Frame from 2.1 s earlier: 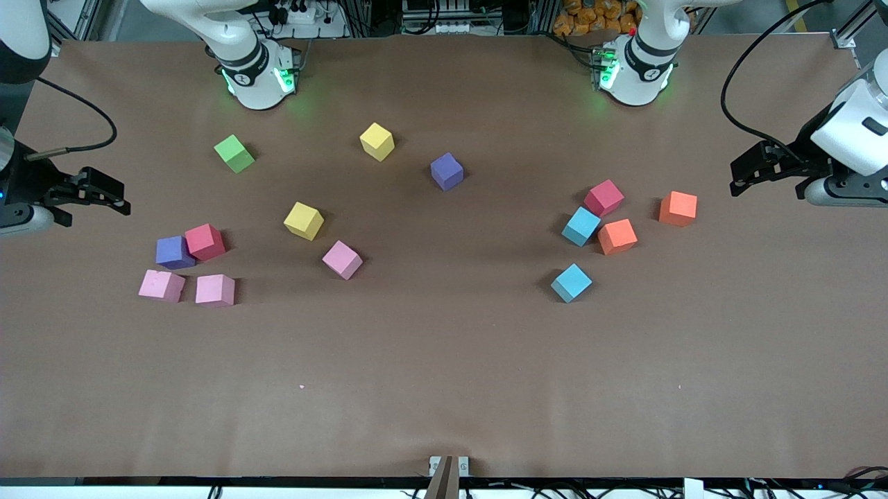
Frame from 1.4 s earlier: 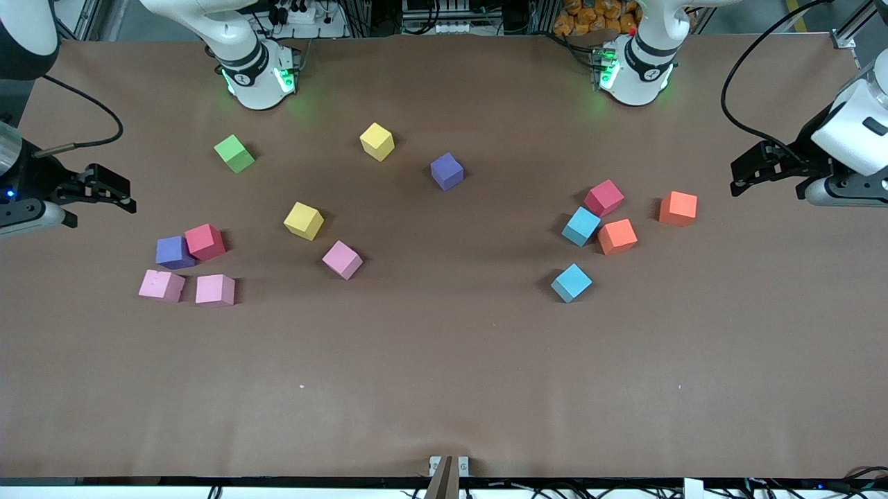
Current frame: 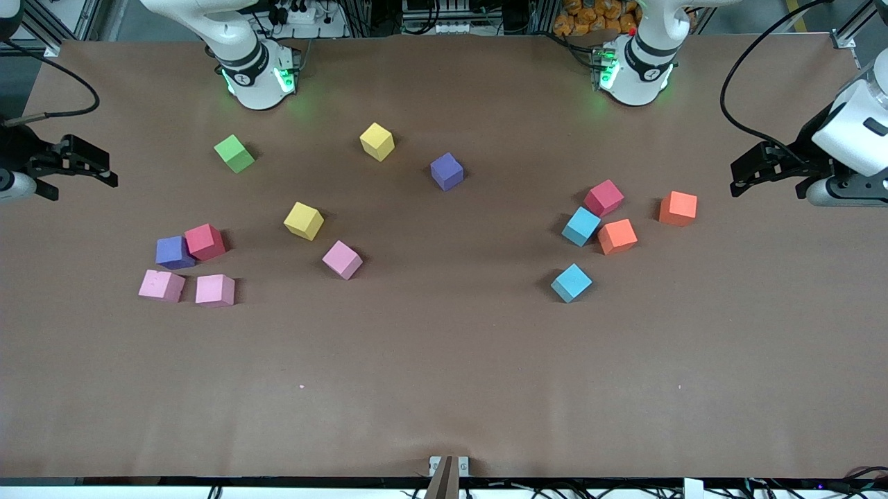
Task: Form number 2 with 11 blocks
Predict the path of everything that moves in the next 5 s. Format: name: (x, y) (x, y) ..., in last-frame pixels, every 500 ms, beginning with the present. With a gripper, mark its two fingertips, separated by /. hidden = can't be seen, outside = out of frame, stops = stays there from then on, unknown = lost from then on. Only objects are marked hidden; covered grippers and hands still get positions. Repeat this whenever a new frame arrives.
robot's left gripper: (735, 193)/(795, 193) (734, 193)/(795, 193) (735, 193)/(795, 193) (735, 193)/(794, 193) (735, 194)/(794, 193) (735, 194)/(794, 193) (735, 194)/(794, 193) (735, 194)/(794, 193) (738, 204)/(796, 200) (649, 215)/(698, 210) (514, 182)/(558, 175)
robot's right gripper: (61, 195)/(115, 182) (52, 187)/(107, 175) (58, 188)/(113, 175) (68, 189)/(122, 176) (71, 194)/(124, 181) (76, 194)/(129, 180) (55, 185)/(109, 172) (53, 181)/(108, 168) (40, 180)/(96, 168) (37, 185)/(91, 169) (110, 206)/(157, 190)

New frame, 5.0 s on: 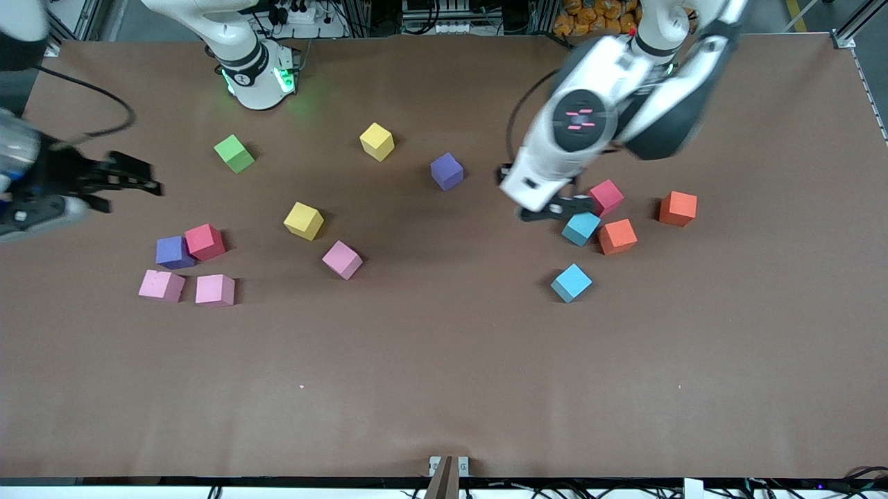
yellow cube: (377, 141) (377, 141) (377, 141) (377, 141) (377, 141) (377, 141) (378, 141) (399, 143) (419, 141) (425, 144) (428, 136)
robot's left gripper: (510, 181)/(554, 174) (433, 151)/(471, 140) (389, 154)/(420, 137) (372, 140)/(397, 118) (367, 139)/(391, 118) (365, 151)/(388, 130) (369, 139)/(383, 127) (389, 140)/(405, 128) (407, 135)/(426, 134) (417, 138)/(435, 139) (418, 127)/(437, 128)
robot's right gripper: (114, 206)/(161, 190) (199, 186)/(247, 180) (210, 166)/(257, 166) (222, 167)/(266, 172) (254, 195)/(293, 208) (291, 221)/(323, 243) (310, 240)/(333, 267) (322, 247)/(346, 272) (323, 250)/(347, 273) (327, 255)/(347, 273) (333, 260)/(349, 274)

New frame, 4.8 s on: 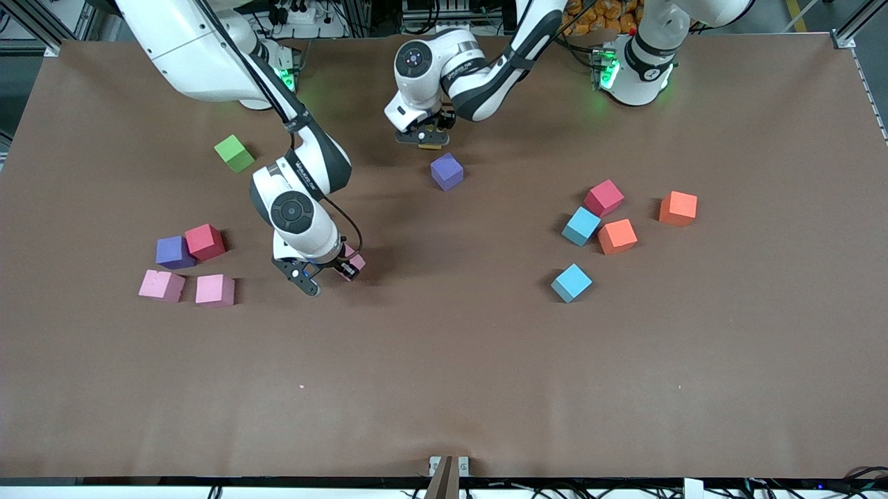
pink cube: (347, 262) (348, 262) (340, 248) (328, 214) (316, 180) (341, 173) (369, 155) (379, 148) (388, 142) (397, 136) (398, 134)
purple cube: (447, 172) (447, 172) (447, 172) (447, 172) (447, 172) hidden hidden hidden hidden (448, 170) (459, 158)
robot's left gripper: (420, 129)/(439, 130) (418, 128)/(436, 129) (411, 128)/(441, 129) (402, 129)/(436, 126) (422, 171)/(454, 156) (432, 181)/(460, 163) (436, 178)/(463, 159) (435, 181)/(461, 161) (439, 179)/(454, 166) (444, 183)/(454, 166) (458, 169)/(462, 150)
robot's right gripper: (332, 259)/(349, 273) (333, 260)/(349, 273) (322, 249)/(340, 263) (301, 214)/(319, 230) (298, 176)/(313, 194) (327, 166)/(334, 186) (359, 146)/(361, 166) (380, 134)/(381, 154) (382, 128)/(383, 147) (389, 127)/(389, 146) (390, 125)/(390, 144)

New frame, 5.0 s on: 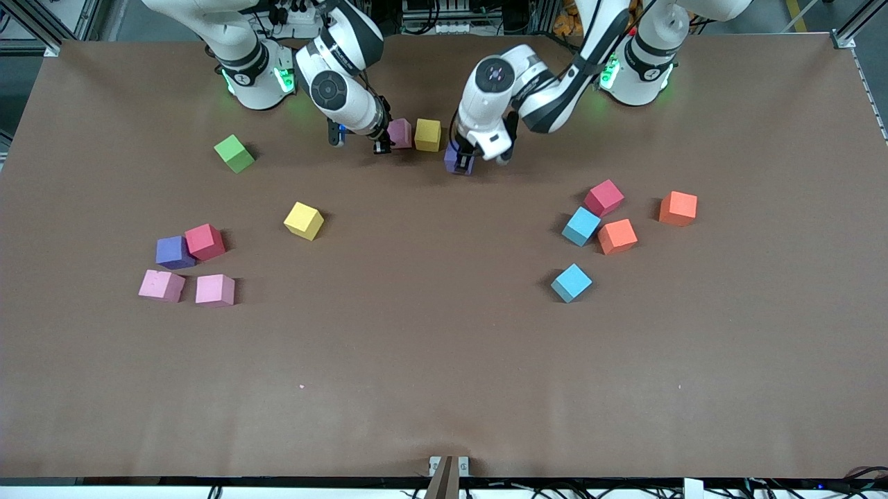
purple cube: (459, 158) (462, 145) (458, 138) (455, 133) (455, 133) (454, 134) stops
robot's left gripper: (458, 168)/(462, 149) (462, 156)/(463, 138) (458, 146)/(457, 128) (455, 143)/(455, 126) (455, 143)/(456, 126) (454, 144)/(454, 126) (451, 145)/(452, 127) (451, 147)/(451, 129) (449, 148)/(450, 131) (450, 154)/(450, 124) (450, 147)/(453, 117)
robot's right gripper: (390, 125)/(390, 144) (390, 124)/(391, 143) (390, 124)/(391, 143) (390, 127)/(390, 146) (390, 126)/(390, 146) (392, 117)/(393, 150) (397, 123)/(397, 158) (377, 146)/(379, 183) (356, 171)/(362, 210) (340, 175)/(349, 216) (337, 178)/(346, 221)

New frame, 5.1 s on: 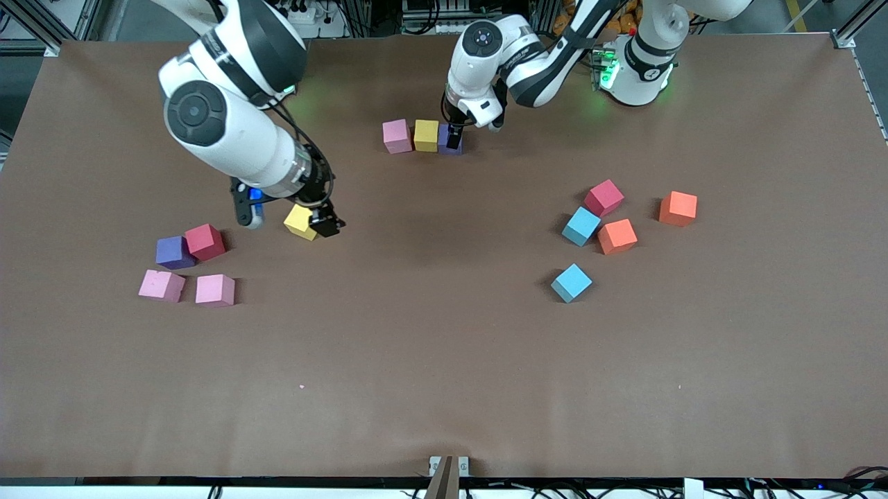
yellow cube: (304, 220) (304, 220) (304, 220) (304, 220) (304, 220) (304, 220) (304, 220) (327, 218) (367, 210) (406, 201) (424, 191)
robot's left gripper: (450, 145)/(453, 114) (473, 179)/(482, 146) (522, 235)/(540, 205) (553, 273)/(576, 244) (551, 264)/(587, 250) (566, 263)/(604, 260) (564, 268)/(601, 262) (551, 254)/(588, 254) (550, 240)/(586, 248) (557, 227)/(591, 239) (570, 222)/(604, 235)
robot's right gripper: (331, 180)/(340, 224) (267, 186)/(287, 226) (237, 196)/(265, 228) (249, 208)/(282, 229) (261, 210)/(293, 227) (273, 216)/(303, 229) (287, 217)/(314, 227) (308, 214)/(327, 220) (360, 204)/(381, 206) (397, 195)/(416, 200) (418, 185)/(437, 188)

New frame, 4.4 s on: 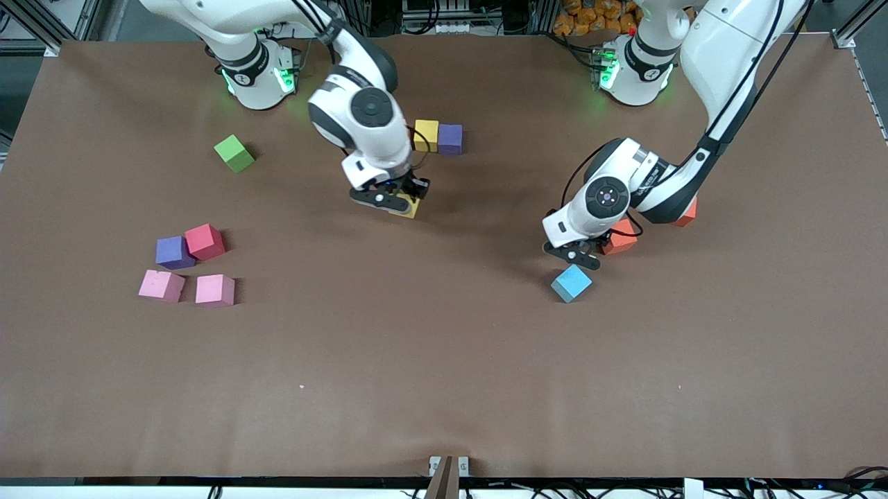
yellow cube: (404, 202) (421, 192) (439, 181) (447, 170) (450, 162) (449, 162) (448, 162) (448, 162) (448, 162) (448, 161) hidden
robot's left gripper: (555, 228)/(589, 240) (570, 222)/(604, 235) (568, 220)/(602, 233) (567, 220)/(597, 233) (567, 227)/(588, 234) (554, 233)/(577, 236) (539, 237)/(562, 238) (519, 234)/(542, 234) (501, 228)/(523, 227) (467, 201)/(489, 199) (436, 192)/(458, 190)
robot's right gripper: (393, 195)/(413, 199) (416, 186)/(436, 190) (430, 176)/(449, 178) (440, 160)/(458, 161) (441, 158)/(460, 158) (440, 158)/(458, 159) (430, 158)/(460, 160) (431, 165)/(466, 173) (386, 195)/(422, 210) (244, 225)/(285, 239) (150, 273)/(192, 278)

